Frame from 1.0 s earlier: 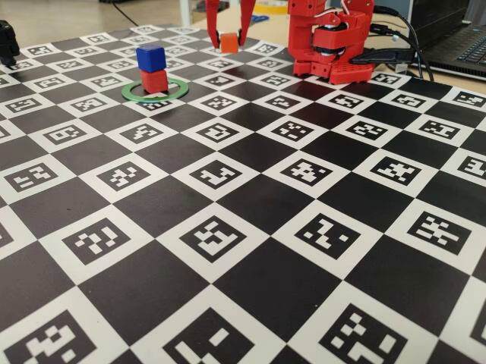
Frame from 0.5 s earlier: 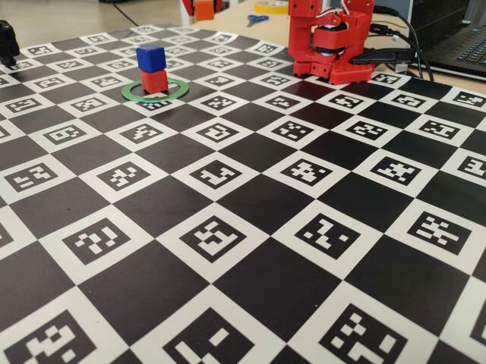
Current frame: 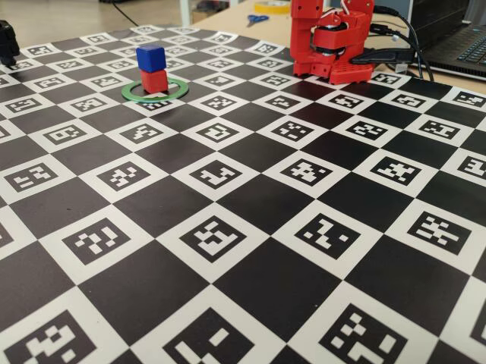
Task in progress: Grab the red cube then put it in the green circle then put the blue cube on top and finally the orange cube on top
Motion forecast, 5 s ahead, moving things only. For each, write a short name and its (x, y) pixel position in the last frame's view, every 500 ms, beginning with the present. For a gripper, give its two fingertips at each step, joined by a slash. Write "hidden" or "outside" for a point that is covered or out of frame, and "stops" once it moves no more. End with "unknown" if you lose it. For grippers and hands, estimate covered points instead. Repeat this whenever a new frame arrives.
orange cube: hidden hidden hidden (169, 5) (156, 5) (153, 15) (153, 28) (153, 31) (152, 34) stops
red robot gripper: outside outside outside (153, 12)/(179, 7) (141, 12)/(168, 7) (138, 22)/(166, 17) (139, 36)/(166, 30) (136, 40)/(166, 33) (134, 43)/(166, 35) (119, 42)/(166, 36) outside

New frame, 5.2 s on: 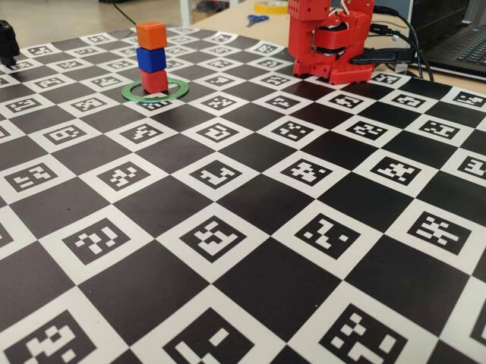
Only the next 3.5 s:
red robot gripper: outside outside outside (241, 43)/(243, 42) (246, 84)/(243, 82) (251, 85)/(247, 84) (256, 87)/(252, 86) (260, 88)/(255, 88)

